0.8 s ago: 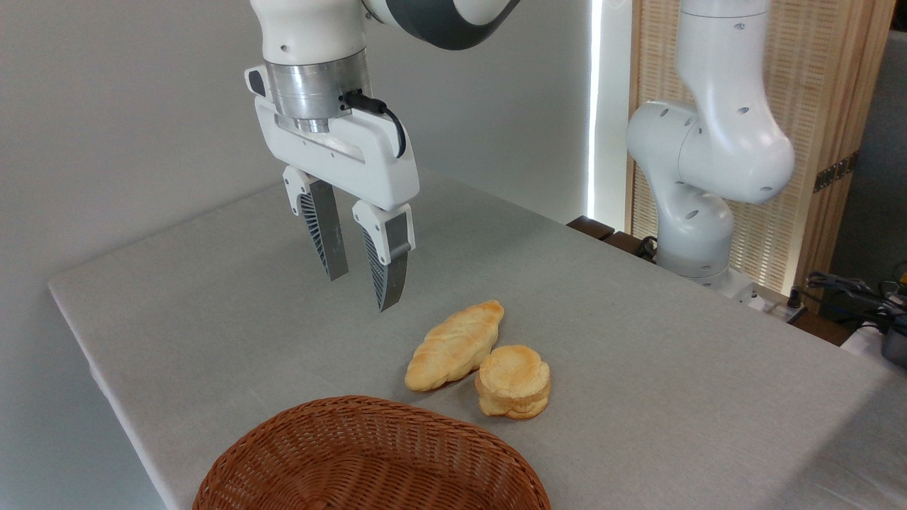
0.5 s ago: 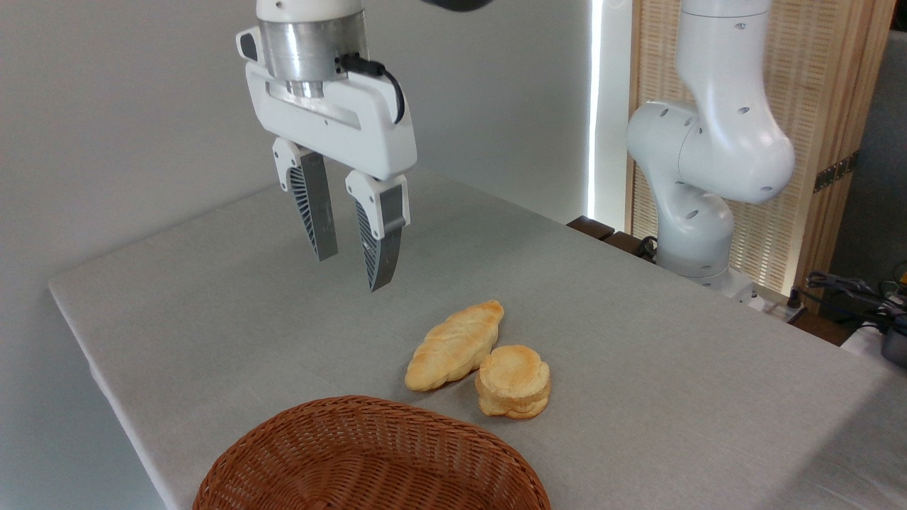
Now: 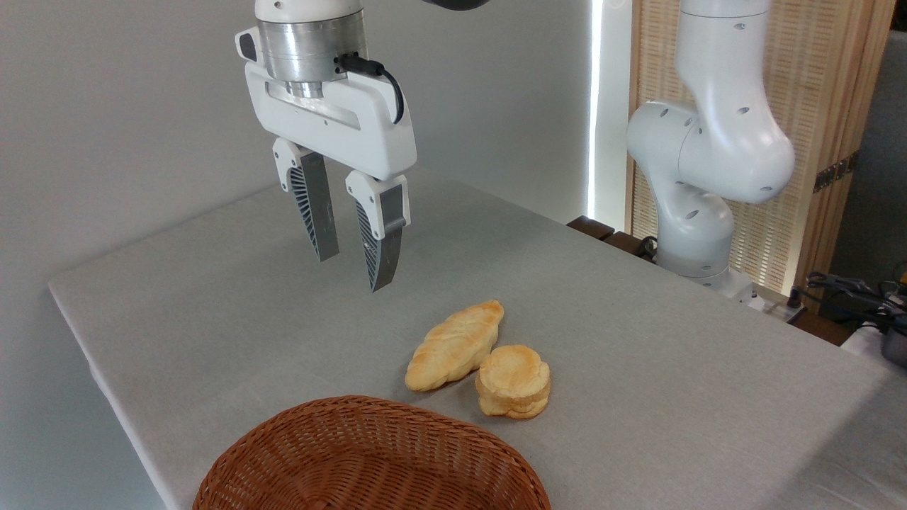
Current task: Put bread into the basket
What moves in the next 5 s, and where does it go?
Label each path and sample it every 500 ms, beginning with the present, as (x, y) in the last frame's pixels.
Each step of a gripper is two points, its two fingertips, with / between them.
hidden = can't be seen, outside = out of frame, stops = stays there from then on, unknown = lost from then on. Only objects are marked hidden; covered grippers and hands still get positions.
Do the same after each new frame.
round golden bread: (513, 381) (513, 381) (513, 381) (513, 381) (513, 381) (513, 381) (512, 382) (510, 384) (441, 378) (374, 384) (335, 410)
robot gripper: (326, 259)/(377, 290) (333, 258)/(381, 290) (344, 269)/(393, 300) (376, 299)/(425, 330) (442, 336)/(493, 373) (480, 357)/(530, 395) (486, 365)/(531, 400) (488, 371)/(527, 404) (418, 367)/(459, 399) (348, 372)/(395, 406) (302, 394)/(362, 434)

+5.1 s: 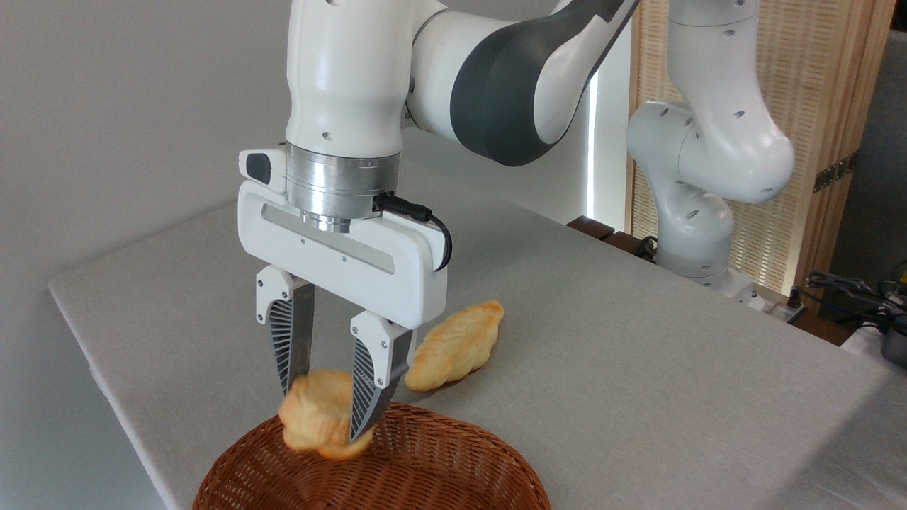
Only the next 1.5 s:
robot gripper: (293, 398)/(356, 439) (310, 360)/(369, 397) (326, 322)/(382, 355) (336, 299)/(390, 330)

